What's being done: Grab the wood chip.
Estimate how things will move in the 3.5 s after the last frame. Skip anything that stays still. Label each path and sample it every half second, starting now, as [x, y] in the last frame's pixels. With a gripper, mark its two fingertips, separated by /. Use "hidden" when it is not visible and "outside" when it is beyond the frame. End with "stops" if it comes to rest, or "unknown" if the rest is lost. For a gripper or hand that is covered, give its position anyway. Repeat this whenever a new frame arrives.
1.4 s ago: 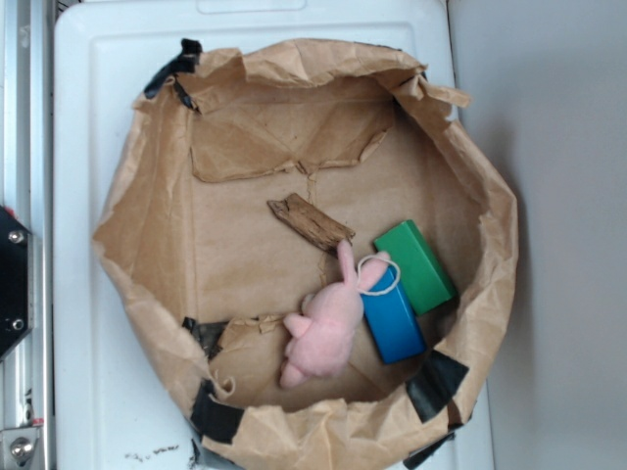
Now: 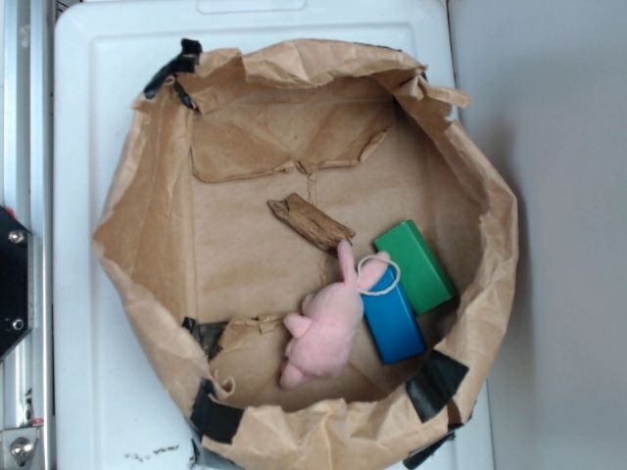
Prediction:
brown wood chip: [311, 222] [311, 222] [311, 222] [311, 222] [311, 222] hidden [286, 243] [278, 236]
robot's right gripper: outside [139, 247]/[82, 381] [317, 235]/[262, 330] [318, 225]/[262, 317] [336, 230]/[286, 308] [352, 234]/[305, 299] [322, 268]/[294, 311] [328, 271]/[301, 321]

